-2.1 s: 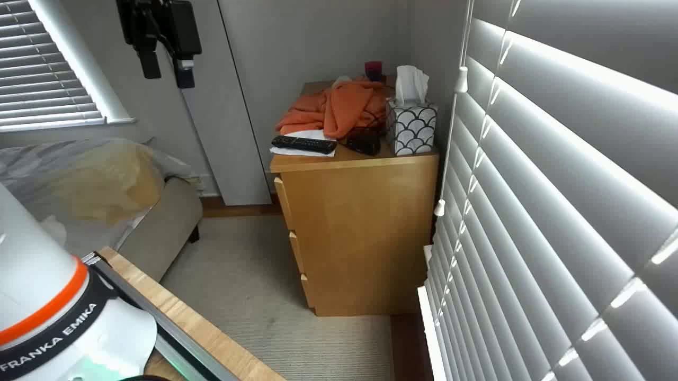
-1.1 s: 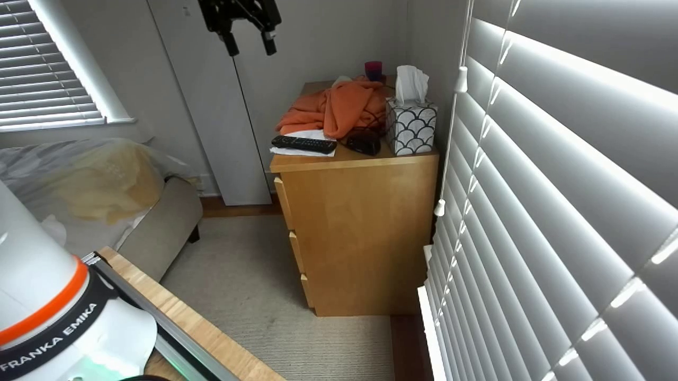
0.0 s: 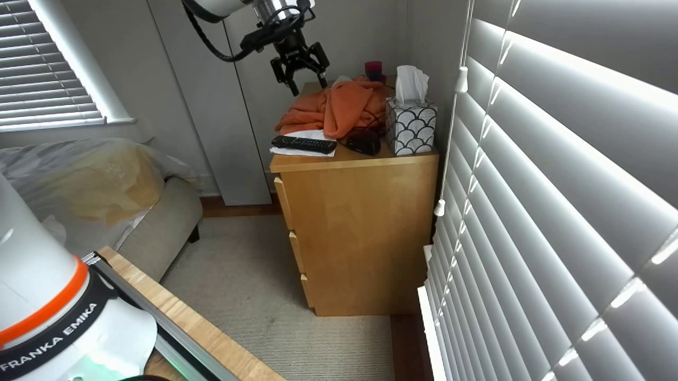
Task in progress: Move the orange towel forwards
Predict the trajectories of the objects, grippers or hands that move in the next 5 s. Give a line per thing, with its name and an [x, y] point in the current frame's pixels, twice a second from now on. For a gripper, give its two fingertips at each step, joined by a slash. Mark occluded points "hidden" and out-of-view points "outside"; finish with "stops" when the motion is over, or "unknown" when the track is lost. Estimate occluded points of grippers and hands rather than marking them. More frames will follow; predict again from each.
orange towel: [335, 108] [335, 108] [335, 108] [335, 108] [335, 108] [335, 108] [337, 105] [338, 76] [336, 72] [330, 69] [318, 64]
gripper: [325, 86]/[298, 94] [327, 94]/[304, 102] [332, 92]/[308, 100] [339, 103]/[317, 111] [344, 111]/[328, 117] [340, 109]/[338, 110] [338, 88]/[337, 88] outside outside outside outside

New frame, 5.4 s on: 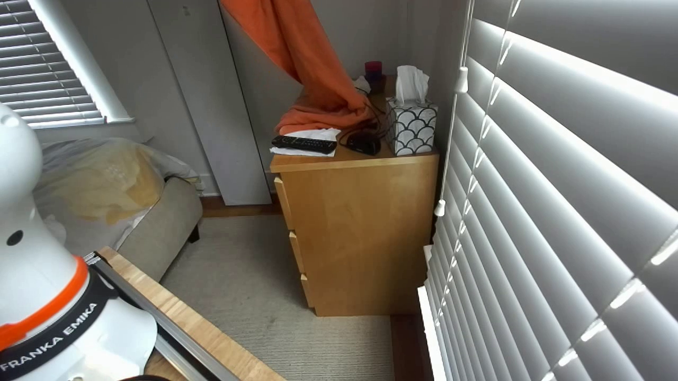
orange towel: [307, 60] [291, 60] [309, 75] [318, 77] [315, 83] [314, 89] [316, 98] [319, 106] stops
gripper: outside outside outside outside outside [292, 17]/[291, 17] [313, 72]/[312, 72] [328, 86]/[327, 86] [335, 105]/[334, 105] [335, 83]/[324, 83] [302, 40]/[275, 39]

